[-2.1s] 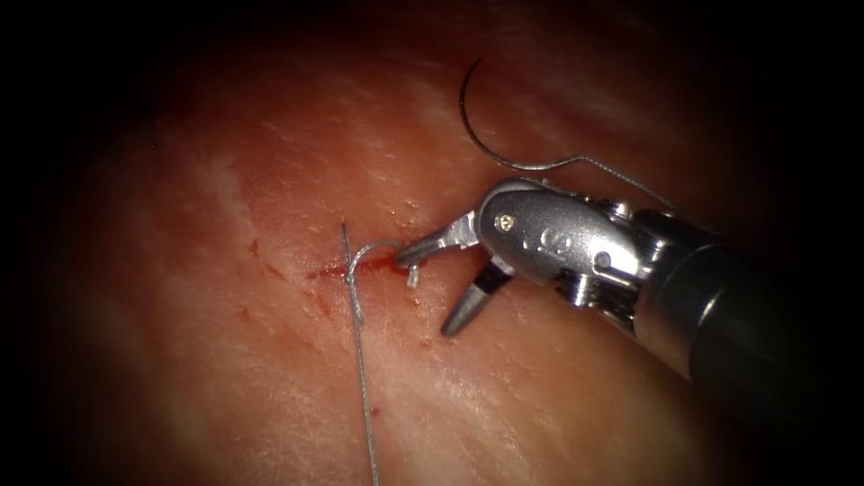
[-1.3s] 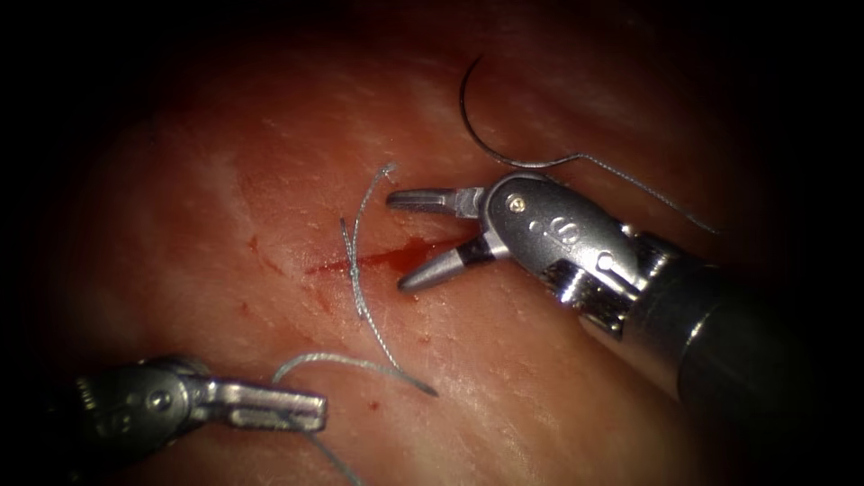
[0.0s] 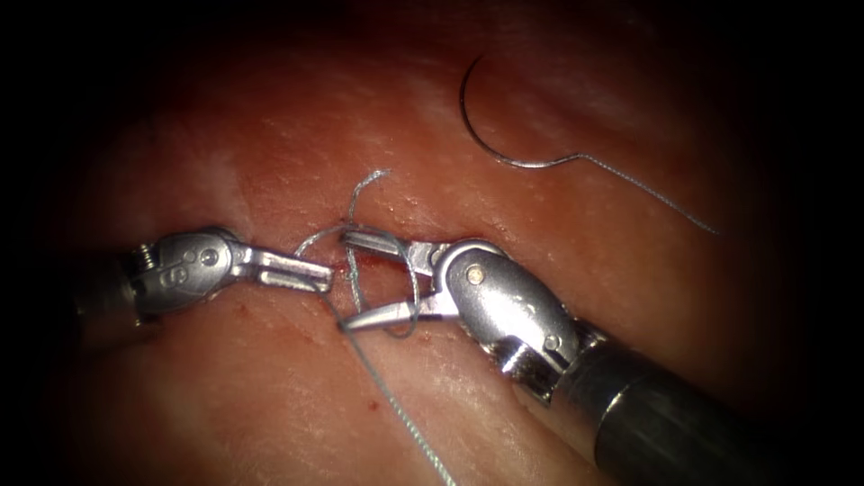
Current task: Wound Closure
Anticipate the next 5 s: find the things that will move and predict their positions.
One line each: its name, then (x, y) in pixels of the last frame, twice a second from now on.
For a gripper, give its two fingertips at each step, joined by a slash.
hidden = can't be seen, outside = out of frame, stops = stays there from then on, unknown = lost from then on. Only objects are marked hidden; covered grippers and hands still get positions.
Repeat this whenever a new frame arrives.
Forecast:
braided suture thread: (396, 340) (419, 342) (398, 344) (395, 344) (394, 343) (393, 340) (391, 337) (397, 349) (412, 292) (427, 234) (416, 225)
left gripper: (332, 273)/(328, 288) (344, 286)/(339, 300) (351, 316)/(346, 332) (356, 321)/(350, 338) (360, 325)/(354, 343) (363, 329)/(357, 347) (366, 333)/(360, 351) (329, 291)/(323, 307) (303, 166)/(299, 181) (299, 47)/(296, 63) outside
right gripper: (343, 235)/(342, 325) (333, 221)/(333, 305) (344, 224)/(332, 297) (347, 217)/(330, 286) (347, 204)/(323, 266) (344, 187)/(314, 238) (342, 170)/(304, 211) (335, 209)/(324, 223) (340, 278)/(336, 290) (378, 317)/(373, 329) (380, 328)/(374, 340)

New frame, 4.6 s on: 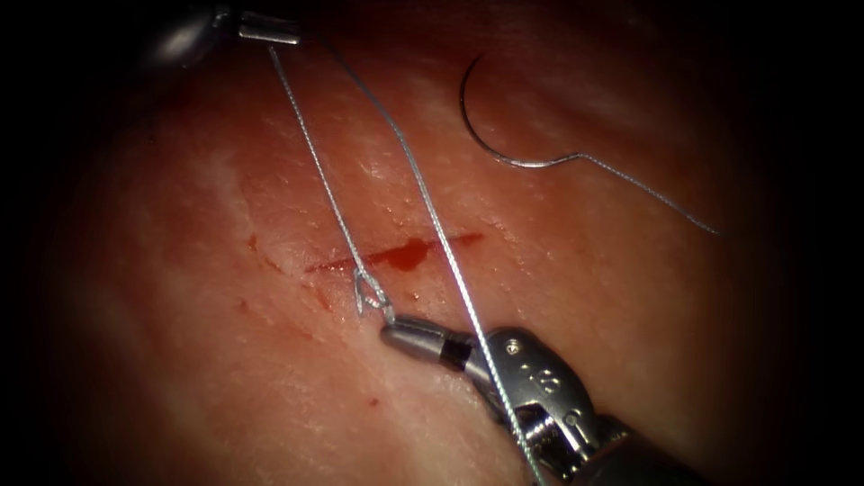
braided suture thread: (429, 223) (412, 226) (396, 228) (401, 227) (423, 223) (439, 213) (452, 207) (460, 203) (467, 200) (458, 203) (385, 223)
right gripper: (387, 323)/(382, 335) (378, 329)/(372, 341) (368, 335)/(363, 347) (393, 321)/(382, 360) (440, 293)/(421, 377) (383, 248)/(372, 321) (343, 213)/(334, 283) (309, 205)/(299, 275) (273, 217)/(265, 274) (262, 238)/(261, 261) (336, 209)/(331, 284)

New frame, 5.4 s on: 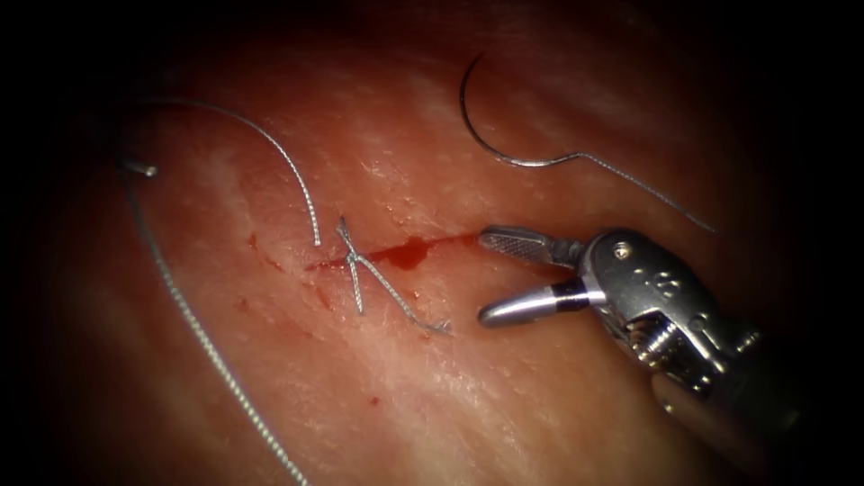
braided suture thread: (277, 250) (263, 257) (277, 257) (290, 254) (283, 257) (295, 253) (314, 249) (361, 246) (374, 244) (373, 243) (365, 236)
left gripper: (146, 103)/(155, 173) (170, 186)/(143, 335) (279, 267)/(228, 400) (328, 232)/(283, 378) (313, 255)/(277, 386) (344, 263)/(309, 363) (377, 266)/(351, 342) (421, 248)/(431, 333) (437, 269)/(451, 356) (442, 301)/(449, 359) (428, 311)/(427, 323)
right gripper: (481, 236)/(479, 317) (475, 285)/(475, 363) (464, 300)/(464, 381) (468, 302)/(468, 382) (468, 306)/(470, 389) (468, 317)/(469, 402) (473, 325)/(474, 411) (501, 321)/(501, 407) (502, 318)/(502, 404) (497, 316)/(497, 401) (489, 304)/(489, 386)

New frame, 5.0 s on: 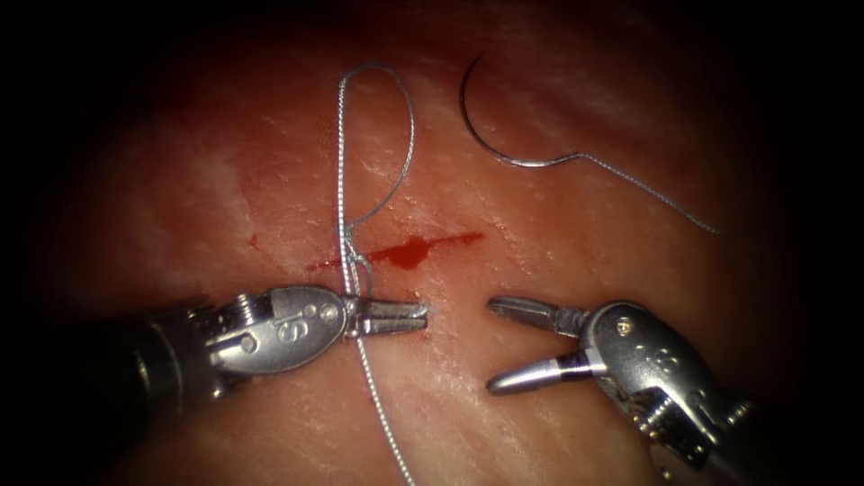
braided suture thread: (365, 236) (343, 232) (325, 227) (313, 230) (302, 232) (299, 229) (302, 227) (304, 227) (285, 229) (261, 249) (251, 256)
left gripper: (428, 311)/(427, 323) (382, 286)/(382, 300) (370, 280)/(369, 295) (362, 268)/(361, 282) (354, 251)/(352, 265) (354, 240)/(352, 254) (360, 237)/(358, 251) (360, 237)/(358, 252) (345, 227)/(344, 241) (271, 192)/(269, 206) (179, 198)/(178, 210)
right gripper: (489, 304)/(489, 386) (400, 244)/(390, 325) (362, 240)/(356, 321) (334, 232)/(329, 312) (309, 223)/(303, 304) (289, 220)/(281, 301) (276, 221)/(270, 301) (271, 241)/(268, 272) (283, 239)/(276, 309) (375, 251)/(369, 335) (425, 246)/(416, 333)

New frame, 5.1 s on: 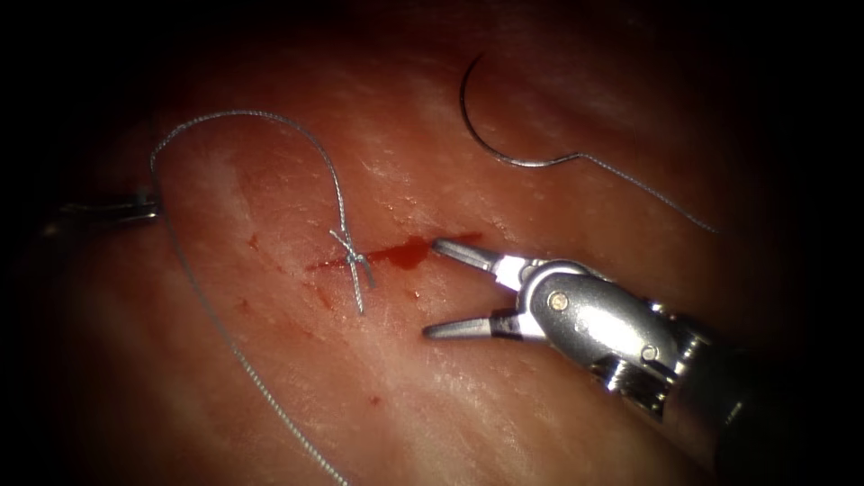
left gripper: (161, 201)/(159, 213) (120, 220)/(120, 229) (118, 210)/(127, 303) (96, 232)/(99, 337) (139, 248)/(146, 377) (268, 241)/(281, 398) (365, 239)/(366, 381) (440, 108)/(446, 228) (462, 43)/(446, 129) (468, 59)/(420, 121) (499, 100)/(455, 147)
right gripper: (432, 244)/(423, 332) (436, 246)/(425, 332) (431, 247)/(421, 334) (427, 249)/(417, 337) (431, 250)/(422, 338) (454, 248)/(444, 338) (493, 243)/(481, 335) (555, 242)/(541, 331) (577, 245)/(561, 333) (568, 250)/(553, 339) (562, 252)/(547, 340)

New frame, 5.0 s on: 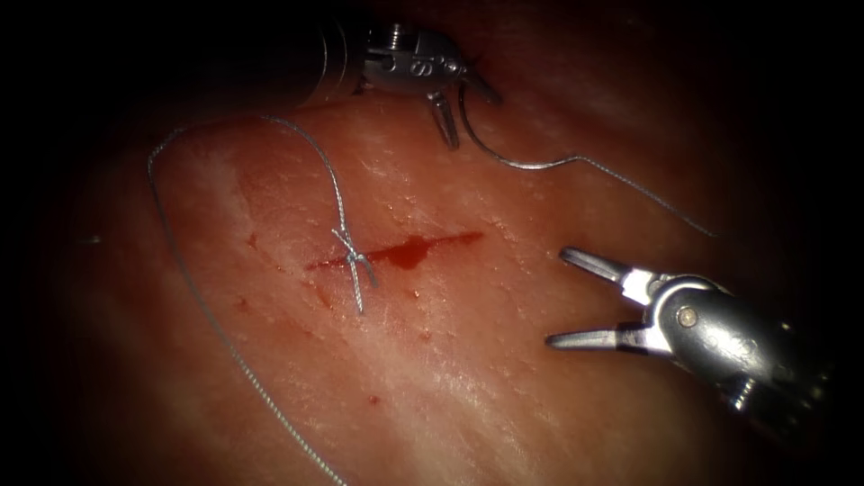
curved suture needle: (490, 146) (491, 123) (464, 109) (430, 126) (420, 166) (417, 168) (419, 166) (417, 182) (397, 203) (379, 222) (374, 221)
braided suture thread: (247, 257) (263, 250) (266, 250) (324, 258) (407, 271) (410, 272) (416, 273) (414, 275) (417, 256) (413, 279) (396, 306)
left gripper: (499, 100)/(455, 147) (468, 115)/(458, 120) (440, 103)/(430, 113) (406, 123)/(401, 140) (399, 163)/(398, 182) (399, 165)/(397, 184) (386, 127)/(385, 212) (367, 87)/(360, 201) (370, 135)/(351, 233) (392, 173)/(371, 252) (393, 221)/(385, 250)
right gripper: (562, 252)/(547, 340) (545, 261)/(531, 350) (549, 234)/(529, 319) (547, 167)/(521, 238) (518, 114)/(495, 168) (469, 110)/(456, 144) (456, 114)/(449, 137) (457, 135)/(454, 160) (428, 163)/(428, 192) (401, 190)/(406, 220) (387, 200)/(394, 230)

